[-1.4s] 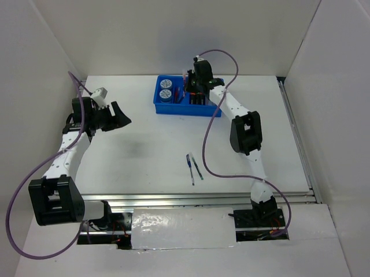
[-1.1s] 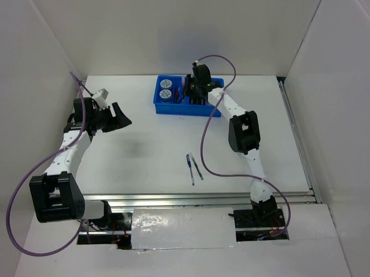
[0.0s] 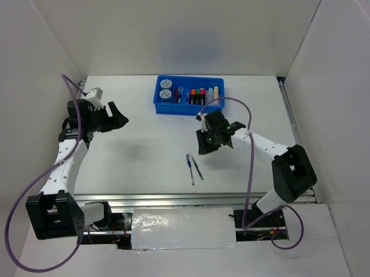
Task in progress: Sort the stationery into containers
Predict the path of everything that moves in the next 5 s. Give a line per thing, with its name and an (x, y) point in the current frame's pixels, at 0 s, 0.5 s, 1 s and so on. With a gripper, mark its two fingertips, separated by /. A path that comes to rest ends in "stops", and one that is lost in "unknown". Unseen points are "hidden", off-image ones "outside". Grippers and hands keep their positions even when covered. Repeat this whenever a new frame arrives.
green pen with clear cap: (197, 166) (197, 166) (196, 165) (190, 113) (183, 72) (181, 87) (182, 94) stops
blue pen: (190, 170) (190, 170) (191, 170) (191, 170) (191, 170) (191, 170) (191, 170) (191, 170) (191, 170) (189, 162) (184, 83)
robot's right gripper: (199, 153)/(202, 152) (194, 168)/(198, 166) (195, 169)/(198, 168) (198, 142)/(198, 142) (181, 62)/(181, 62) (180, 91)/(180, 91) (180, 93)/(186, 93) (187, 152)/(194, 149) (189, 177)/(197, 172) (193, 172)/(193, 172) (181, 65)/(181, 65)

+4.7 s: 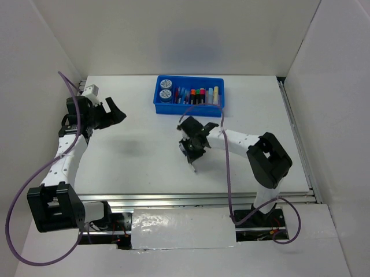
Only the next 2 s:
blue pen: (188, 159) (183, 47) (181, 73) (185, 89) (186, 96)
robot's left gripper: (109, 120)/(125, 115) (112, 119)/(127, 115) (111, 121)/(126, 117) (108, 119)/(124, 116) (100, 117)/(118, 115)
robot's right gripper: (190, 161)/(190, 161) (181, 52)/(181, 52) (179, 93)/(179, 93) (177, 96)/(186, 96) (228, 88)/(247, 85)

